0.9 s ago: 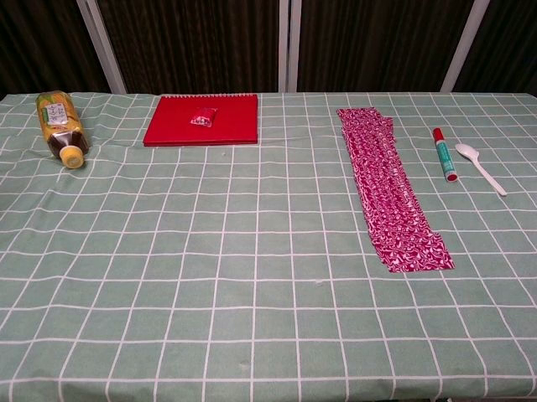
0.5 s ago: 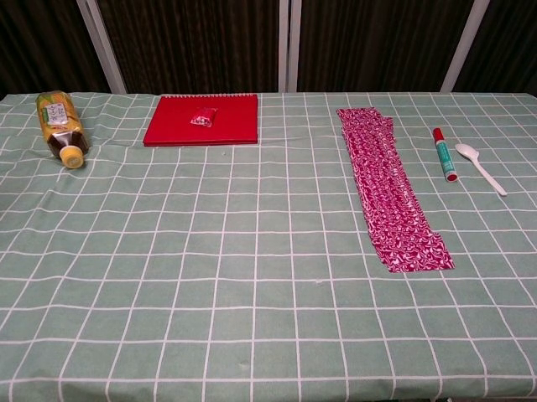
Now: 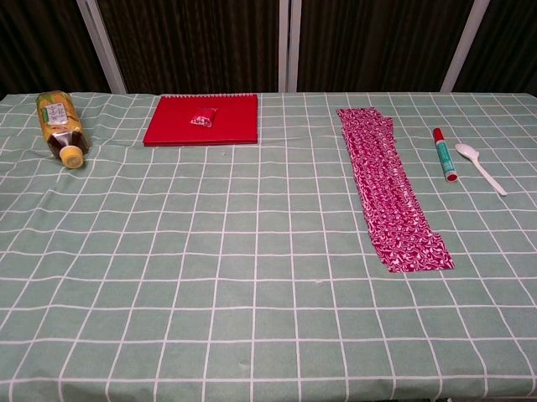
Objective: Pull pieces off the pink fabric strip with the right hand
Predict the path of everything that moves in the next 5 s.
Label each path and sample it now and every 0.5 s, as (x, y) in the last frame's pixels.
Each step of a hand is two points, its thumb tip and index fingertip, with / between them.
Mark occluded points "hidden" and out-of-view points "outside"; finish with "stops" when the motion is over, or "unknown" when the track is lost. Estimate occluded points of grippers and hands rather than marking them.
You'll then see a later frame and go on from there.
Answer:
pink patterned rectangular piece: (417, 254) (417, 254) (417, 254) (417, 254) (417, 254) (434, 255) (472, 257) (519, 260) (530, 260) stops
pink patterned rectangular piece: (411, 248) (411, 248) (411, 248) (411, 248) (411, 248) (418, 245) (425, 242) (426, 242) (426, 242) (425, 242) (408, 252)
right robot hand: outside outside (533, 239)/(495, 204) (511, 289)/(447, 251) (476, 284)/(417, 251) (481, 286)/(422, 251) (520, 291)/(458, 253) (535, 296)/(506, 258) (526, 267)/(473, 228) (496, 264)/(439, 232) (473, 277)/(414, 242)

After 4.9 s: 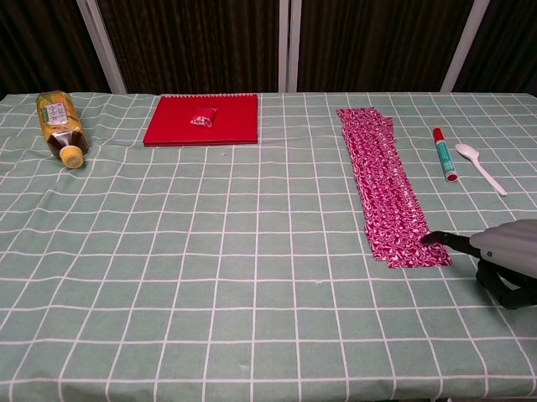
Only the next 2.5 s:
pink patterned rectangular piece: (415, 250) (382, 260) (346, 265) (318, 263) (310, 261) (310, 261)
right robot hand: (479, 276)/(420, 240) (447, 284)/(388, 250) (409, 283)/(351, 254) (366, 270)/(314, 246) (376, 219)/(324, 196) (403, 175)/(349, 152)

